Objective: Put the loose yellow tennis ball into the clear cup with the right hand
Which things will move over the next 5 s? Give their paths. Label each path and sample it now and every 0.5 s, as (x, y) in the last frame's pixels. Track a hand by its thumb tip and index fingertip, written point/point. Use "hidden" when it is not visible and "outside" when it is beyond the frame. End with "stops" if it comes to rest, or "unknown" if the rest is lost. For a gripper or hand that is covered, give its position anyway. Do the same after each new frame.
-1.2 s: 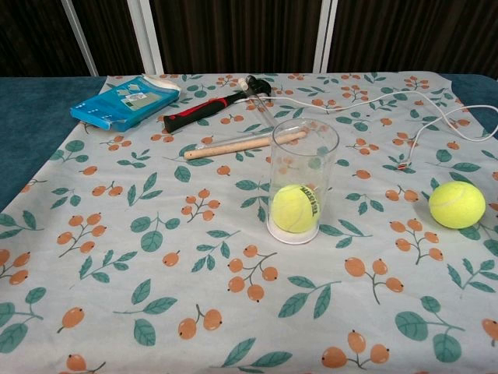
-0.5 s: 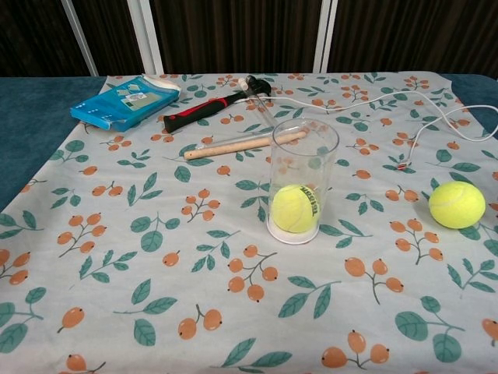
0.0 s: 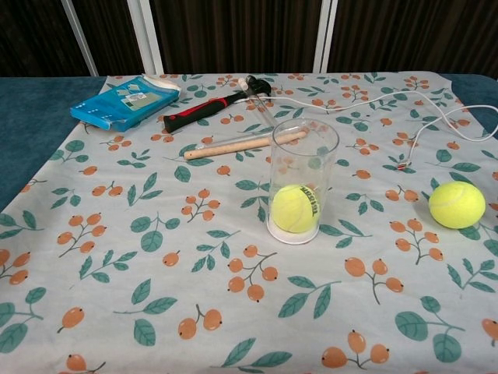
yellow tennis ball: (457, 205) (457, 205) (457, 205) (457, 205) (456, 205) (454, 200) (451, 138) (411, 72) (347, 78) (309, 97) (297, 177)
black five-fingered robot hand: outside outside (489, 209)/(466, 138) (465, 225)/(424, 156) (443, 226)/(411, 169) (435, 217)/(424, 193) (432, 156)/(420, 132) (392, 92)/(377, 69) (327, 101)/(311, 77) (288, 121)/(271, 95) (307, 101)/(267, 50)

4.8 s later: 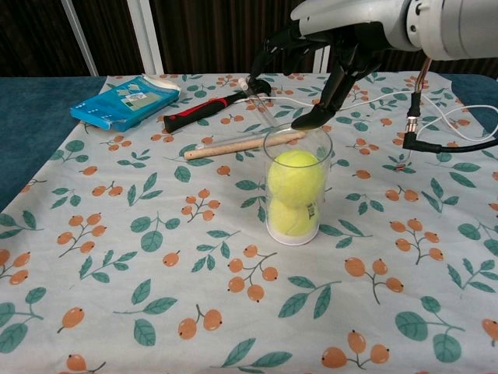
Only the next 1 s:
black five-fingered robot hand: (292, 125)/(251, 80) (329, 63)/(292, 4) outside

